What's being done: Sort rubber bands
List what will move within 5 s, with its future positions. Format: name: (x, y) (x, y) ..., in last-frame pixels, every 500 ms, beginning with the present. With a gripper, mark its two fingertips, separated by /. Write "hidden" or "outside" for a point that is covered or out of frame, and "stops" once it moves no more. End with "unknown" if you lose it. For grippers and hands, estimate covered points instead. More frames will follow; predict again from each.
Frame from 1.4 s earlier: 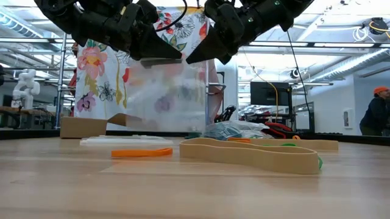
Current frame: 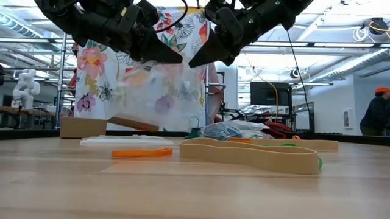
clear plastic zip bag: (160, 96) (156, 100) (153, 103) (156, 98) (164, 92) (171, 93) (187, 97) (197, 95) (199, 92) (199, 89) (193, 93)
robot's left gripper: (181, 60)/(181, 59) (180, 65)/(180, 64) (175, 75)/(175, 75) (180, 64)/(180, 63) (184, 56)/(183, 55) (183, 57)/(183, 55) (182, 60)/(182, 58) (179, 67)/(179, 65) (178, 70)/(178, 68) (174, 77)/(174, 77) (173, 78)/(173, 77)
robot's right gripper: (191, 68)/(191, 68) (215, 89)/(215, 89) (200, 75)/(201, 76) (190, 66)/(193, 69) (191, 67)/(191, 67) (191, 66)/(191, 66) (191, 66)/(191, 66) (190, 63)/(190, 63) (187, 57)/(187, 57) stops

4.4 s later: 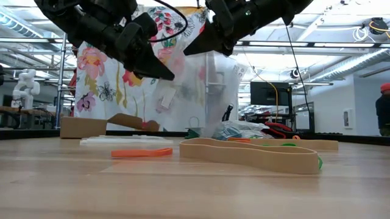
clear plastic zip bag: (199, 89) (196, 91) (178, 104) (180, 96) (181, 95) (191, 92) (192, 90) (182, 97) (184, 95) (179, 101) (179, 102)
robot's left gripper: (173, 78)/(173, 77) (174, 77)/(174, 76) (161, 92)/(161, 92) (162, 73)/(162, 73) (168, 70)/(168, 69) (173, 74)/(173, 74) (180, 59)/(180, 59) (176, 69)/(176, 69) (177, 67)/(177, 67) (175, 73)/(175, 73) (175, 73)/(175, 73)
robot's right gripper: (184, 53)/(184, 53) (186, 55)/(186, 55) (184, 55)/(185, 56) (172, 59)/(174, 60) (175, 60)/(175, 60) (198, 62)/(198, 62) (198, 54)/(198, 54) (198, 58)/(199, 60) (199, 63)/(200, 63) (199, 62)/(200, 63) (201, 69)/(201, 69)

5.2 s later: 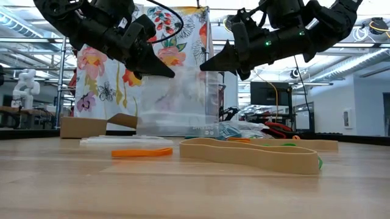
clear plastic zip bag: (179, 103) (178, 102) (178, 101) (170, 94) (167, 91) (166, 91) (165, 92) (165, 92) (171, 99) (178, 106) (183, 112)
robot's left gripper: (174, 75)/(174, 75) (174, 75)/(174, 74) (179, 65)/(179, 61) (181, 60)/(180, 57) (182, 55)/(182, 51) (184, 50)/(183, 46) (184, 49)/(184, 46) (183, 53)/(182, 52) (179, 65)/(179, 64) (174, 76)/(174, 75) (170, 83)/(170, 83)
robot's right gripper: (200, 67)/(200, 68) (200, 69)/(200, 69) (200, 68)/(200, 68) (197, 58)/(197, 58) (192, 50)/(192, 50) (190, 50)/(190, 50) (190, 50)/(190, 50) (191, 56)/(191, 56) (203, 76)/(203, 76) (210, 86)/(210, 86) (212, 89)/(212, 89)

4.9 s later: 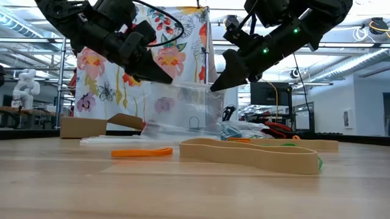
clear plastic zip bag: (183, 111) (182, 113) (180, 115) (180, 115) (180, 115) (180, 114) (185, 115) (195, 116) (201, 92) (197, 96) (187, 88)
robot's left gripper: (171, 81)/(171, 81) (162, 95)/(162, 94) (164, 91)/(164, 91) (165, 90)/(164, 90) (165, 90)/(164, 90) (166, 88)/(166, 88) (174, 75)/(174, 75) (175, 74)/(175, 71) (185, 47)/(184, 44) (185, 62)/(186, 60) (186, 95)/(187, 95)
robot's right gripper: (212, 89)/(212, 89) (202, 80)/(203, 80) (178, 77)/(180, 78) (173, 85)/(174, 86) (173, 85)/(174, 86) (177, 89)/(177, 91) (184, 99)/(184, 99) (215, 118)/(215, 118) (214, 85)/(214, 85) (214, 89)/(214, 89) (189, 66)/(189, 66)

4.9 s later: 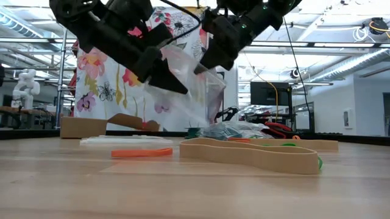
clear plastic zip bag: (185, 85) (194, 101) (200, 104) (199, 112) (196, 107) (193, 106) (189, 104) (188, 107) (191, 107) (194, 107) (197, 104)
robot's left gripper: (186, 92)/(187, 92) (182, 83)/(184, 84) (184, 67)/(184, 68) (188, 58)/(188, 59) (182, 76)/(182, 77) (190, 63)/(189, 63) (196, 74)/(195, 76) (194, 82)/(193, 83) (196, 71)/(195, 72) (195, 73)/(194, 73) (193, 75)/(193, 75)
robot's right gripper: (194, 72)/(194, 72) (203, 82)/(203, 82) (211, 88)/(211, 88) (212, 103)/(212, 103) (199, 91)/(199, 91) (198, 90)/(198, 90) (193, 85)/(193, 85) (196, 87)/(196, 87) (198, 89)/(198, 89) (196, 86)/(196, 86) (194, 85)/(194, 85)

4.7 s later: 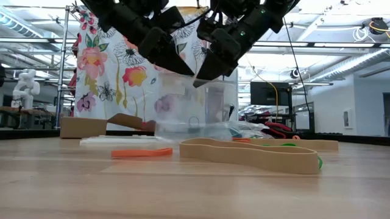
clear plastic zip bag: (196, 107) (198, 102) (202, 96) (202, 96) (199, 101) (200, 90) (199, 87) (193, 92) (190, 100) stops
robot's left gripper: (193, 76)/(192, 76) (197, 70)/(197, 70) (189, 79)/(189, 79) (195, 66)/(195, 66) (191, 72)/(190, 72) (186, 77)/(186, 77) (191, 71)/(191, 72) (184, 80)/(184, 80) (175, 89)/(175, 89) (176, 89)/(176, 89) (180, 85)/(180, 85)
robot's right gripper: (194, 85)/(194, 85) (196, 87)/(196, 87) (192, 80)/(192, 80) (197, 83)/(197, 83) (192, 78)/(192, 78) (186, 72)/(186, 72) (185, 70)/(185, 70) (196, 79)/(196, 79) (189, 74)/(190, 74) (182, 71)/(183, 70) (191, 96)/(190, 93)

